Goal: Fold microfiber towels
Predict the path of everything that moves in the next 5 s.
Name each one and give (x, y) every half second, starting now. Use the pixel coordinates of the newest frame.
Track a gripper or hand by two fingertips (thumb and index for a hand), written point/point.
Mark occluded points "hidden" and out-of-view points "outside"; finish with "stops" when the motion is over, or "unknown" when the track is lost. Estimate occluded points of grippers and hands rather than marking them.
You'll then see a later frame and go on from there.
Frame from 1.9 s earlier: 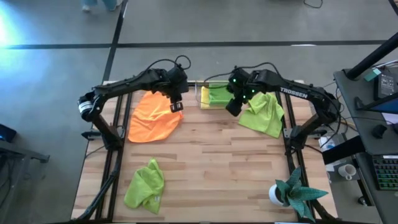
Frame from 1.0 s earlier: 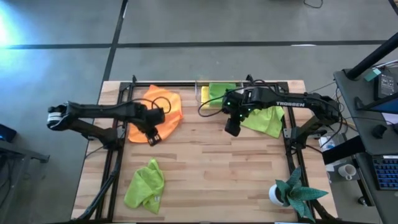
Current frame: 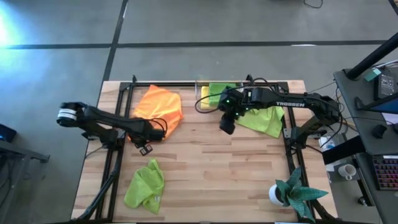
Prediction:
orange microfiber towel: (155, 115) (155, 115) (157, 115) (160, 114) (165, 115) (171, 116) stops
robot's left gripper: (136, 140)/(138, 142) (135, 140)/(137, 143) (135, 140)/(136, 144) (148, 139)/(148, 139) (167, 136)/(167, 136) (170, 134)/(170, 134) (171, 134)/(171, 134) (173, 132)/(173, 132) (175, 130)/(175, 130) (180, 129)/(180, 129) (182, 130)/(182, 130)
robot's right gripper: (220, 123)/(222, 119) (219, 122)/(220, 118) (219, 122)/(220, 118) (219, 123)/(220, 119) (213, 128)/(213, 124) (203, 127)/(203, 121) (191, 130)/(192, 124) (191, 133)/(191, 128) (191, 138)/(191, 134) (189, 138)/(190, 133) (195, 134)/(197, 130)

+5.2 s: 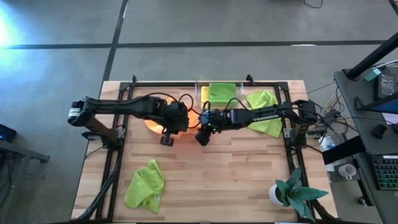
orange microfiber towel: (173, 118) (174, 118) (175, 118) (176, 119) (178, 121) (183, 124) (187, 130) (190, 139) (194, 153) stops
robot's left gripper: (182, 129)/(182, 129) (181, 128)/(181, 128) (177, 129)/(177, 129) (177, 129)/(177, 129) (174, 130)/(174, 130) (168, 137)/(168, 137) (164, 147)/(164, 147) (162, 154)/(162, 154) (158, 160)/(158, 160) (166, 158)/(166, 158) (184, 158)/(182, 163)
robot's right gripper: (199, 131)/(201, 127) (204, 132)/(206, 128) (209, 136)/(211, 132) (211, 137)/(212, 136) (211, 133)/(211, 133) (211, 133)/(211, 133) (213, 144)/(213, 144) (214, 163)/(214, 163) (214, 173)/(214, 173) (210, 166)/(210, 166) (211, 166)/(211, 166)

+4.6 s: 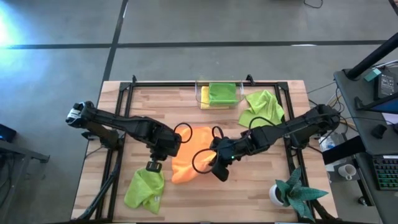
orange microfiber towel: (194, 154) (194, 154) (194, 154) (194, 154) (194, 154) (193, 154) (193, 154) (193, 154) (193, 154) (191, 153) (192, 146)
orange cloth: hidden hidden hidden hidden hidden (112, 11) (90, 39) (98, 24) (119, 63) (35, 151) hidden
hand on the left: outside outside outside outside outside outside (35, 11)/(34, 16) (14, 63)/(14, 67) (19, 104)/(17, 109) outside outside
hand on the right: outside outside outside outside outside outside (93, 27)/(96, 28) (88, 32)/(91, 32) (106, 67)/(109, 66) (52, 149)/(55, 152) outside
robot's left gripper: (166, 157)/(166, 158) (190, 159)/(188, 164) (199, 159)/(198, 164) (200, 168)/(197, 172) (189, 179)/(186, 182) (187, 179)/(184, 182) (182, 177)/(179, 181) (181, 177)/(179, 180) (175, 178)/(175, 178) (172, 169)/(172, 169) (168, 160)/(168, 160)

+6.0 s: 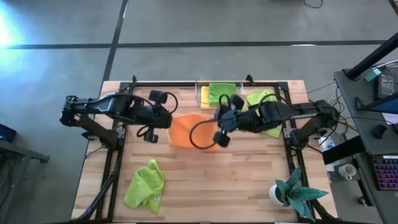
orange microfiber towel: (193, 131) (193, 120) (193, 113) (193, 115) (193, 105) (197, 111) (193, 114) (195, 122) (195, 124) (194, 133) (194, 143)
robot's left gripper: (168, 118)/(168, 118) (167, 92)/(167, 92) (167, 83)/(167, 83) (174, 91)/(174, 91) (175, 91)/(175, 91) (171, 83)/(171, 83) (171, 85)/(171, 85) (171, 84)/(171, 84) (170, 99)/(170, 99) (166, 122)/(166, 122) (164, 129)/(164, 129)
robot's right gripper: (214, 119)/(214, 119) (217, 95)/(217, 95) (212, 102)/(212, 102) (213, 95)/(213, 95) (209, 99)/(209, 99) (207, 106)/(207, 106) (206, 118)/(206, 118) (205, 114)/(205, 114) (207, 121)/(207, 121) (215, 136)/(215, 136) (221, 140)/(221, 140)

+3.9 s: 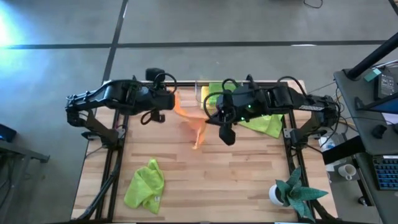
orange microfiber towel: (195, 122) (194, 132) (194, 141) (196, 149) (199, 150) (199, 136) (198, 127) (195, 128) (190, 143) (191, 147) (194, 165)
robot's left gripper: (171, 90)/(171, 90) (167, 118)/(167, 118) (165, 127)/(165, 127) (166, 136)/(166, 136) (167, 136)/(167, 136) (169, 114)/(169, 114) (167, 94)/(167, 94) (168, 123)/(168, 123) (164, 127)/(164, 127) (158, 139)/(158, 139) (157, 153)/(157, 153)
robot's right gripper: (207, 119)/(207, 119) (214, 132)/(214, 132) (220, 140)/(220, 140) (227, 141)/(227, 141) (231, 139)/(231, 139) (228, 117)/(228, 117) (228, 99)/(228, 99) (220, 127)/(220, 127) (217, 137)/(217, 137) (218, 140)/(218, 140) (220, 158)/(220, 158)

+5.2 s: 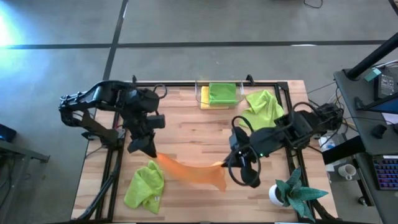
orange microfiber towel: (195, 172) (199, 180) (199, 168) (203, 152) (204, 144) (202, 143) (200, 141) (199, 142) (199, 144) stops
robot's left gripper: (156, 157)/(156, 157) (159, 170)/(159, 170) (175, 146)/(175, 146) (181, 120)/(181, 120) (180, 100)/(180, 100) (181, 97)/(181, 97) (177, 115)/(177, 115) (170, 133)/(170, 133) (174, 140)/(174, 140) (173, 144)/(173, 144) (173, 145)/(173, 145)
robot's right gripper: (222, 166)/(222, 166) (226, 173)/(226, 173) (226, 151)/(226, 151) (227, 129)/(227, 129) (231, 118)/(231, 118) (228, 109)/(228, 109) (224, 124)/(224, 124) (223, 139)/(223, 139) (222, 145)/(222, 145) (222, 153)/(222, 152) (221, 155)/(221, 150)

